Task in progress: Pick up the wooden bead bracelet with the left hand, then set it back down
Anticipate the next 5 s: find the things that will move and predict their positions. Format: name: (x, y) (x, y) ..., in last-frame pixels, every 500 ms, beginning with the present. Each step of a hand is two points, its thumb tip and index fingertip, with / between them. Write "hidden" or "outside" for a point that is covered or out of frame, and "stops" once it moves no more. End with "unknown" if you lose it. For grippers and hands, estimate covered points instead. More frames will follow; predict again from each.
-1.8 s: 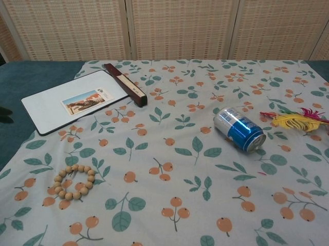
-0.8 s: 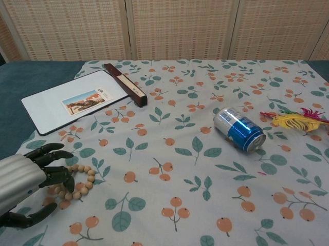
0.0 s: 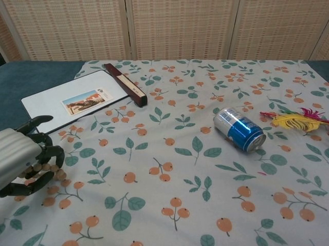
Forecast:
wooden bead bracelet: (43, 171) (7, 92) hidden (10, 41) (7, 31) (12, 37) (7, 42) (2, 52) (4, 67) (8, 72) (10, 74)
left robot hand: (52, 173)/(58, 167) (1, 94)/(11, 83) outside (5, 36)/(6, 52) (5, 28)/(7, 34) (11, 22)/(5, 25) (6, 22)/(6, 40) (1, 29)/(8, 46) (1, 47)/(11, 56) (1, 55)/(15, 63) (1, 56)/(14, 65)

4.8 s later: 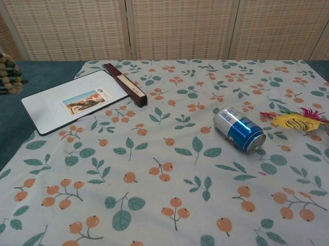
wooden bead bracelet: (8, 74) (12, 76) (18, 80) (20, 80) (15, 80) (14, 80) (18, 81) (25, 82) (28, 84) (35, 103) (55, 138)
left robot hand: (2, 54)/(15, 64) (2, 59)/(15, 66) (8, 61)/(20, 69) (13, 64)/(21, 71) (9, 62)/(17, 71) (4, 58)/(18, 71) (5, 63)/(19, 73) (10, 68)/(24, 73) (18, 73)/(33, 76) (29, 93)/(44, 97) (43, 135)/(56, 144)

